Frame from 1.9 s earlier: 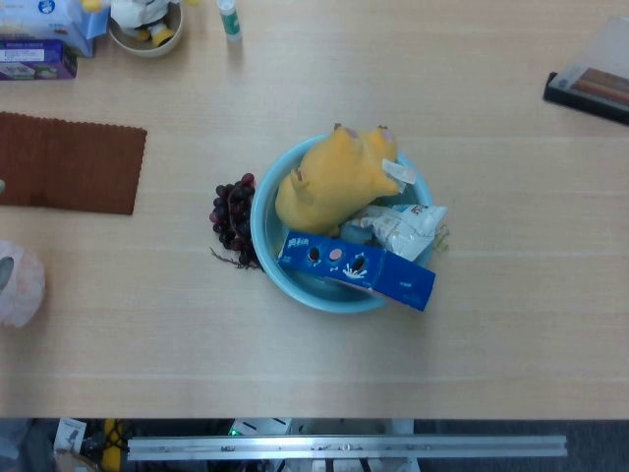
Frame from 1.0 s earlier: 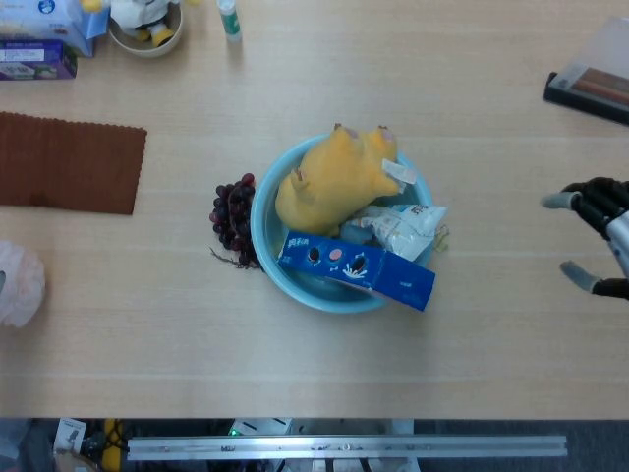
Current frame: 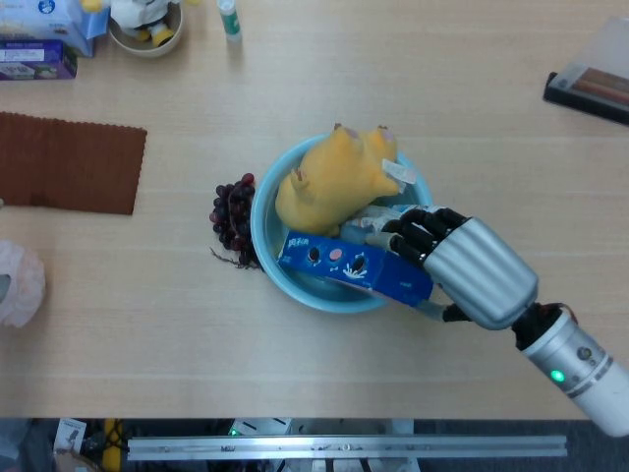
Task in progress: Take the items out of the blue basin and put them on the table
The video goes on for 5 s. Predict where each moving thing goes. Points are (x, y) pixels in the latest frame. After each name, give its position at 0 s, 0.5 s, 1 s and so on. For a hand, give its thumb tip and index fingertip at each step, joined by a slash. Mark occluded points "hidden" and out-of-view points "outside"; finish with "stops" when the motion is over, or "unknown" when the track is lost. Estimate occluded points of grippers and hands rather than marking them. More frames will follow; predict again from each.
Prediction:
blue Oreo box: (357, 268) (356, 268) (356, 266) (359, 256) (361, 245) (364, 240) (389, 205) (468, 135) (490, 93) (438, 81) (371, 83)
pale blue snack bag: (393, 231) (393, 231) (393, 229) (393, 217) (391, 204) (390, 203) (391, 208) stops
left robot hand: (7, 277)/(1, 203) (5, 280)/(1, 205) (9, 281)/(5, 206) (15, 282)/(12, 207) (18, 284)/(16, 209) (17, 284)/(15, 210) (17, 284)/(15, 210) (22, 284)/(22, 210) (26, 285)/(27, 211) (22, 286)/(22, 212) (13, 287)/(10, 212)
right robot hand: (417, 304)/(368, 239) (400, 311)/(347, 244) (393, 312)/(337, 249) (408, 285)/(361, 219) (417, 267)/(375, 205) (415, 260)/(378, 201) (440, 226)/(412, 168) (519, 161)/(506, 98) (529, 118)/(520, 56) (467, 102)/(454, 42) (404, 103)/(390, 36)

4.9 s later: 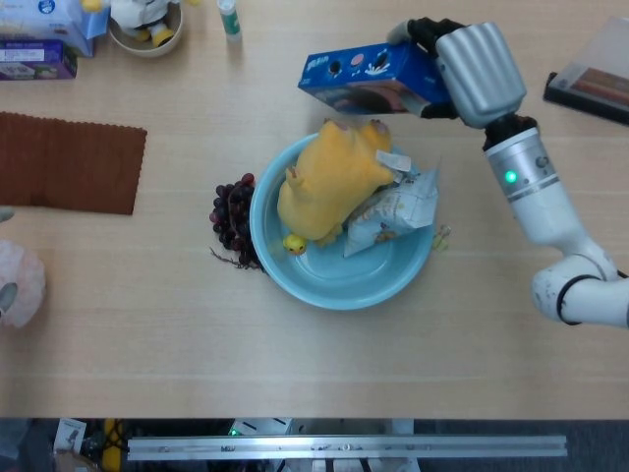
blue Oreo box: (374, 80) (361, 99) (356, 106) stops
yellow plush toy: (333, 181) (333, 181) (333, 181) (333, 181) (333, 182) (336, 177) (413, 136) (500, 123) (535, 128) (534, 112) (540, 103)
pale blue snack bag: (393, 211) (393, 211) (393, 211) (393, 213) (390, 222) (388, 231) stops
left robot hand: (14, 286)/(11, 211) (11, 289)/(8, 216) (15, 289)/(13, 217) (13, 293)/(11, 220) (6, 296)/(3, 223) (3, 296)/(0, 224) (4, 294)/(1, 222) (11, 294)/(10, 222) (18, 295)/(19, 224) (19, 297)/(20, 225) (14, 300)/(14, 227)
right robot hand: (403, 99)/(389, 38) (410, 115)/(396, 26) (417, 140)/(396, 35) (401, 172)/(358, 77) (372, 194)/(320, 114) (364, 192)/(329, 128) (444, 156)/(425, 91) (529, 143)/(516, 75) (555, 147)/(543, 66) (525, 167)/(499, 67) (483, 225)/(424, 143)

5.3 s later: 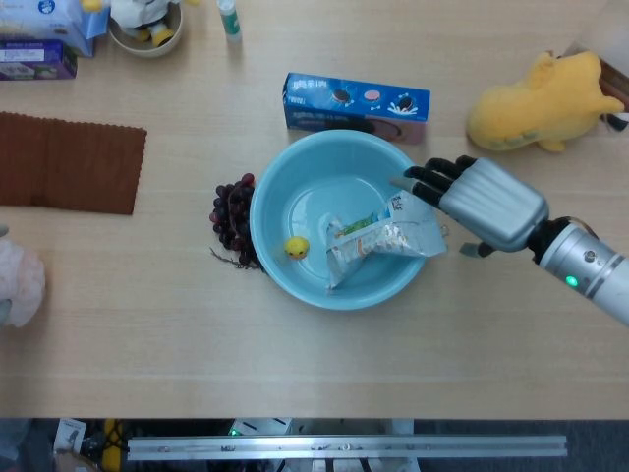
pale blue snack bag: (387, 234) (386, 234) (369, 229) (358, 222) (356, 215) (354, 206) (433, 167) (509, 167) (508, 190) stops
right robot hand: (463, 249)/(391, 180) (432, 251)/(358, 185) (402, 254)/(330, 193) (375, 249)/(314, 200) (359, 232)/(320, 206) (357, 219)/(330, 200) (441, 179)/(418, 154) (516, 175)/(499, 146) (515, 187)/(476, 127) (451, 206)/(399, 144) (386, 221)/(330, 200)

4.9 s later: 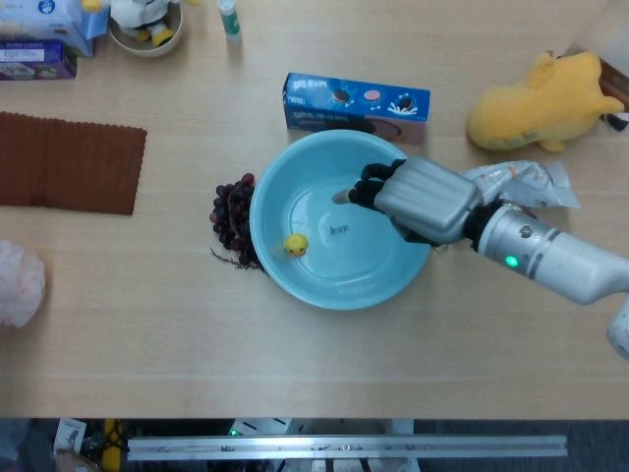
small yellow rubber duck: (296, 245) (296, 245) (296, 245) (295, 245) (295, 245) (304, 243) (319, 237) stops
right robot hand: (392, 220)/(334, 199) (344, 229)/(303, 209) (325, 241)/(294, 227) (313, 250)/(286, 239) (304, 250)/(279, 239) (314, 249)/(288, 237) (329, 244)/(300, 230) (338, 241)/(301, 213) (341, 238)/(305, 211) (335, 242)/(305, 218) (331, 243)/(306, 222)

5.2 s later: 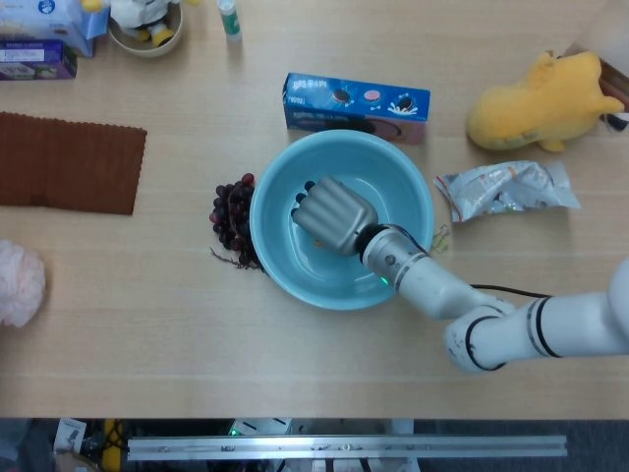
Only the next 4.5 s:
small yellow rubber duck: (323, 235) (323, 235) hidden hidden hidden hidden hidden (424, 149) (446, 151) (434, 157)
right robot hand: (330, 243)/(306, 223) (328, 243)/(307, 226) (327, 243)/(308, 228) (326, 242)/(309, 230) (325, 241)/(310, 230) (322, 234)/(305, 222) (373, 192)/(354, 177) (434, 157)/(415, 139) (462, 157)/(437, 124) (462, 157)/(425, 99)

